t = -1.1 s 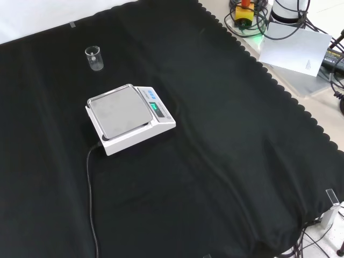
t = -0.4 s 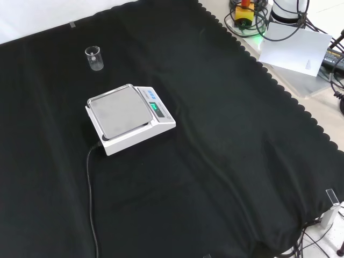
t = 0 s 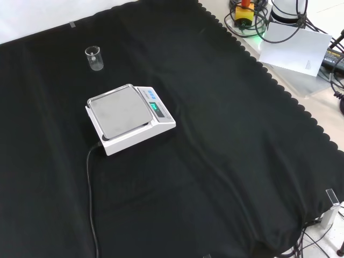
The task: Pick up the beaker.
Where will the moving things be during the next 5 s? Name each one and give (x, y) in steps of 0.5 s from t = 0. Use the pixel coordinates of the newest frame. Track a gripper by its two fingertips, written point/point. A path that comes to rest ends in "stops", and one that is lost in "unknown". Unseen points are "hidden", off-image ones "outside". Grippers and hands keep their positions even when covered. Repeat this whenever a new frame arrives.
robot gripper: outside outside outside (96, 0)/(127, 5) (87, 6)/(119, 13) (80, 26)/(112, 30) (80, 35)/(111, 39) (81, 39)/(111, 43) (79, 43)/(109, 47) (76, 48)/(106, 51) (76, 56)/(109, 57)

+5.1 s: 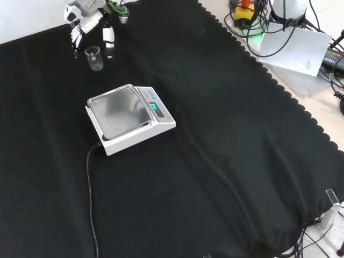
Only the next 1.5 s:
clear glass beaker: (95, 59) (95, 59) (97, 58) (104, 58)
robot gripper: (76, 58)/(110, 59) (77, 60)/(110, 60) (86, 62)/(108, 63) (95, 65)/(114, 65)

